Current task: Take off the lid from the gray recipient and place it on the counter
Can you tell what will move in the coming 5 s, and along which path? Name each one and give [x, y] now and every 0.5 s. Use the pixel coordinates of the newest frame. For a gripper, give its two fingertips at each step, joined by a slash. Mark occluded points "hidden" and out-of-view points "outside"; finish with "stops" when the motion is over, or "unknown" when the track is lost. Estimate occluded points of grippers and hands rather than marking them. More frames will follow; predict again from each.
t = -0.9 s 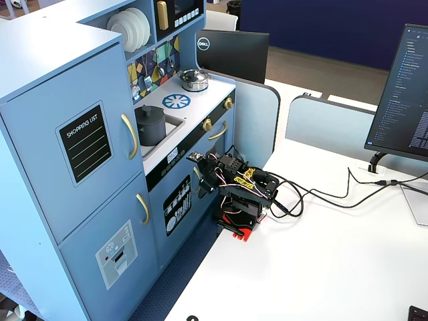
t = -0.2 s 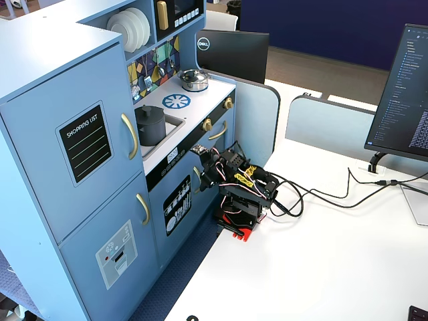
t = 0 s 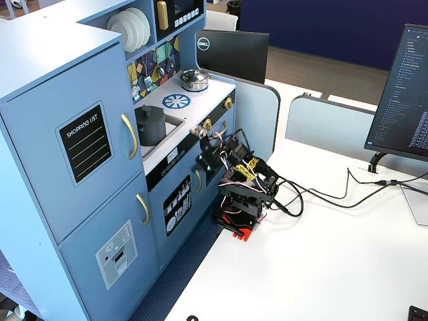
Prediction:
gray pot lid: [149, 114] [149, 114] [149, 114] [149, 112] [148, 111] [148, 105] [180, 90] [187, 98] [187, 105] [188, 110] [188, 110]
black robot gripper: [192, 169]/[196, 165] [156, 116]/[165, 109] [148, 116]/[158, 108] [146, 113]/[153, 107] [144, 111]/[149, 106] [144, 103]/[147, 99] [175, 87]/[180, 86] [182, 95]/[187, 94] [182, 102]/[189, 101] [183, 108]/[190, 106] [183, 114]/[191, 111]

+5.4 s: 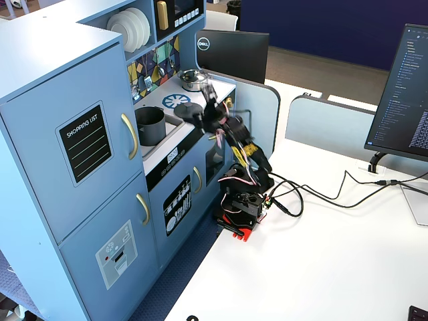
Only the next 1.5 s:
black robot gripper: [183, 119]/[192, 116] [194, 171]/[198, 167] [198, 194]/[200, 192] [200, 197]/[201, 195]

